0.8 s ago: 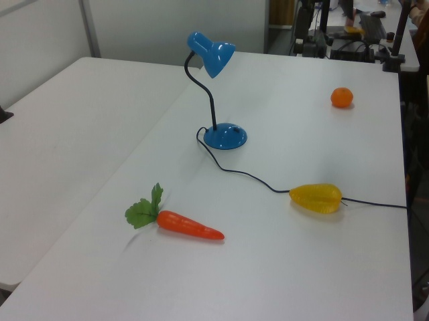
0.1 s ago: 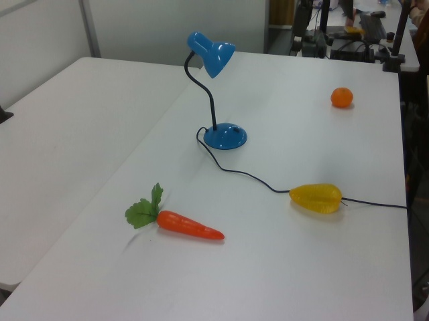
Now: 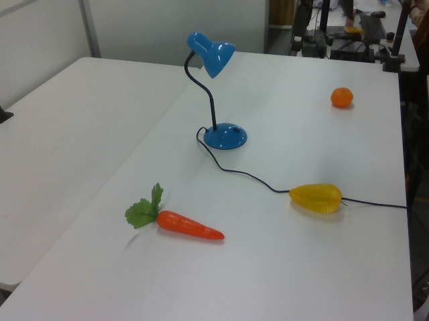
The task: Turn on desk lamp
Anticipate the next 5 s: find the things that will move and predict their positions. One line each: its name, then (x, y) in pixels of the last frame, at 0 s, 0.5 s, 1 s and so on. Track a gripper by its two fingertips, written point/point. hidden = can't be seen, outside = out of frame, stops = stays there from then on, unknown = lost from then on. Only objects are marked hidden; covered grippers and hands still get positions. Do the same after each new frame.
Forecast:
gripper: (300, 41)/(296, 50) (298, 46)/(296, 52) (294, 52)/(294, 52) (280, 75)/(280, 75) (263, 98)/(263, 98) (248, 112)/(248, 112) (238, 121)/(238, 122) (235, 126)/(235, 126) stops

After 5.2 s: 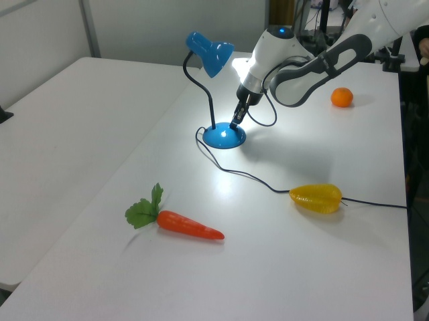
gripper: (233, 127)/(233, 127) (240, 119)/(240, 119) (261, 108)/(261, 108) (281, 79)/(277, 88) (298, 47)/(288, 60) (310, 41)/(298, 53) (301, 42)/(292, 51) stops

